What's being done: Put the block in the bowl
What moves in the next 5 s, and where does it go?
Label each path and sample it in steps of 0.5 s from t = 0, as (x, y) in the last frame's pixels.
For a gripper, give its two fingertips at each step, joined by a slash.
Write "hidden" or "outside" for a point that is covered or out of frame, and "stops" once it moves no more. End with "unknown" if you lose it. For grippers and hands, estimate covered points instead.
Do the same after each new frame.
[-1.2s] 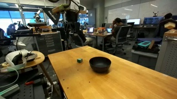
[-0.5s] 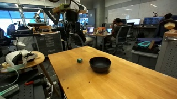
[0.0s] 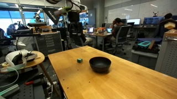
small green block: (80, 60) (80, 60) (80, 60) (80, 60) (80, 60) (80, 60) (80, 60) (80, 60) (79, 60) (81, 58) (85, 53)
gripper: (79, 39)/(72, 38) (79, 41)/(72, 40) (80, 44)/(73, 44) (82, 47)/(75, 47) (83, 52)/(77, 51) (83, 56)/(77, 54) (83, 59)/(76, 58) (82, 61)/(76, 59) (81, 61)/(77, 60) (82, 60)/(79, 59) (86, 54)/(83, 53)

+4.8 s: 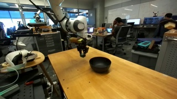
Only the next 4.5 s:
small green block: (83, 55) (88, 50) (93, 50) (98, 53) (100, 59) (101, 64) (101, 65) stops
gripper: (84, 57)/(81, 56) (90, 52)/(86, 50) (95, 51)/(92, 49) (100, 55)/(97, 53) (101, 61)/(99, 59) (102, 65)/(99, 62) (104, 64)/(99, 59) (102, 59)/(97, 55) (96, 56)/(91, 52) (93, 55)/(88, 51)

